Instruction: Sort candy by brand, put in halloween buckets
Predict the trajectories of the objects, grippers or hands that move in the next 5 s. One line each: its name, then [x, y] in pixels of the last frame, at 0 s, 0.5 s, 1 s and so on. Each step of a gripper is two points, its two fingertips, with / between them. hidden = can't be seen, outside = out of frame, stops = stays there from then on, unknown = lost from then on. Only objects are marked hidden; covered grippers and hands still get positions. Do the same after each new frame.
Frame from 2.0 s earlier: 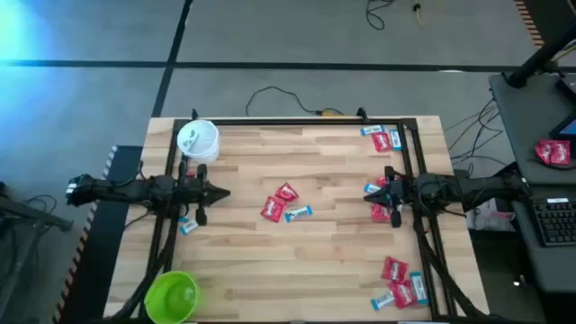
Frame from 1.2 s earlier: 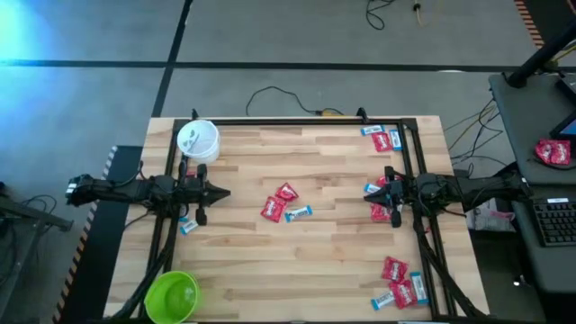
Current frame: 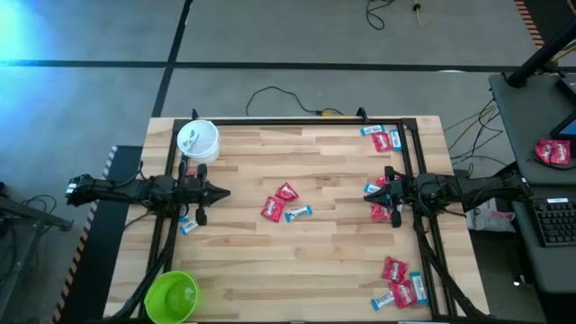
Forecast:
red candy packet: [273, 209] [273, 209] [273, 209] [273, 209] [273, 209] [273, 209] [275, 208] [280, 205] [270, 199] [232, 158] hidden
robot's left gripper: [231, 193]/[231, 193] [228, 187]/[228, 187] [228, 180]/[228, 180] [238, 188]/[238, 189] [239, 186]/[242, 194] [254, 197]/[258, 209] [273, 205]/[279, 216] [275, 208]/[281, 215] [275, 209]/[277, 213] [228, 160]/[232, 162] [196, 132]/[200, 133]

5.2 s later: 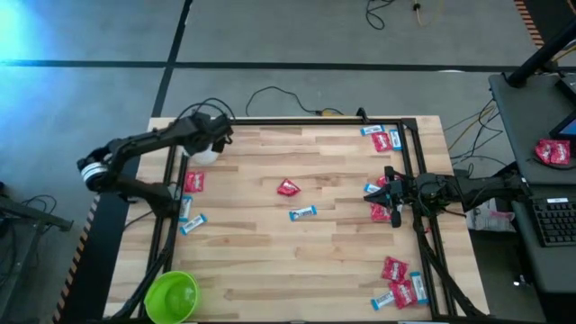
red candy packet: [288, 188] [288, 188] [288, 188] [288, 188] [288, 189] [287, 190] [284, 186] [231, 147] hidden hidden hidden
robot's left gripper: [193, 134]/[197, 135] [191, 137]/[199, 140] [235, 152]/[249, 158] [275, 184]/[286, 194] [283, 180]/[294, 190] [283, 184]/[290, 189] [285, 187]/[286, 188] [230, 140]/[231, 140] [198, 132]/[198, 132] [189, 137]/[194, 138] [203, 144]/[214, 148]

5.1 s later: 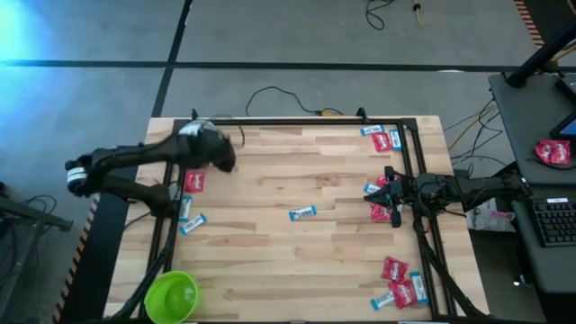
red candy packet: [193, 181] [193, 181] [193, 181] [198, 183] [242, 194] [281, 218] [282, 218] [283, 216] [281, 216] [272, 215] [255, 189]
robot's left gripper: [207, 150]/[218, 155] [199, 188]/[209, 190] [197, 184]/[207, 184] [197, 184]/[207, 182] [242, 198]/[250, 198] [272, 203]/[282, 211] [280, 210]/[292, 223] [275, 209]/[288, 221] [273, 209]/[285, 220] [273, 211]/[276, 215] [264, 198]/[265, 199]

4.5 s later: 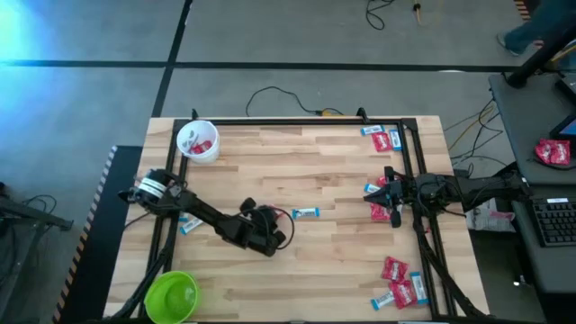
red candy packet: [272, 215] [255, 189] [245, 174] hidden hidden [203, 145] stops
robot's left gripper: [273, 211]/[276, 215] [264, 198]/[265, 199] [219, 147]/[220, 147] [194, 138]/[196, 139] [193, 136]/[204, 141] [199, 132]/[216, 139] [249, 169]/[263, 181] [270, 220]/[279, 234] [273, 234]/[280, 249] [217, 212]/[230, 223] [186, 213]/[195, 227]

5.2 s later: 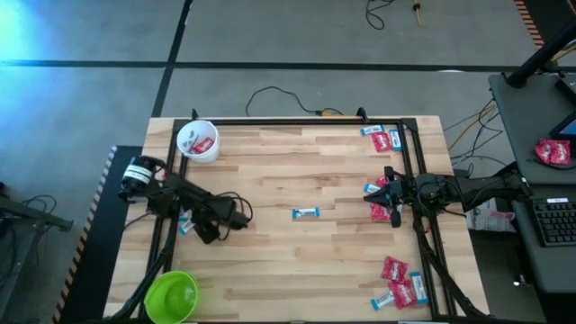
blue and white candy bar: [191, 223] [191, 223] [191, 223] [209, 224] [262, 226] [276, 230] [275, 228] [275, 228] [275, 228] [275, 228] [262, 229]
robot's left gripper: [186, 212]/[194, 226] [203, 225]/[209, 238] [191, 223]/[192, 226] [204, 224]/[204, 224] [263, 221]/[263, 221] [285, 231]/[287, 238] [280, 224]/[281, 234] [277, 222]/[277, 233] [279, 224]/[278, 234] [278, 226]/[277, 232] [268, 227]/[268, 232]

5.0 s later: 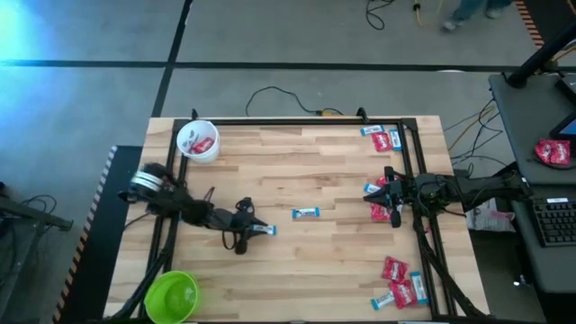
blue and white candy bar: [262, 229] [248, 245] [203, 278] [187, 289] [173, 293] hidden hidden [180, 301] stops
robot's left gripper: [268, 227]/[268, 232] [253, 244]/[252, 249] [207, 275]/[206, 281] [192, 283]/[192, 289] [177, 291]/[178, 297] [177, 287]/[179, 296] [200, 281]/[201, 295] [254, 256]/[254, 267] [279, 235]/[280, 247] [286, 226]/[290, 242] [299, 209]/[303, 226]

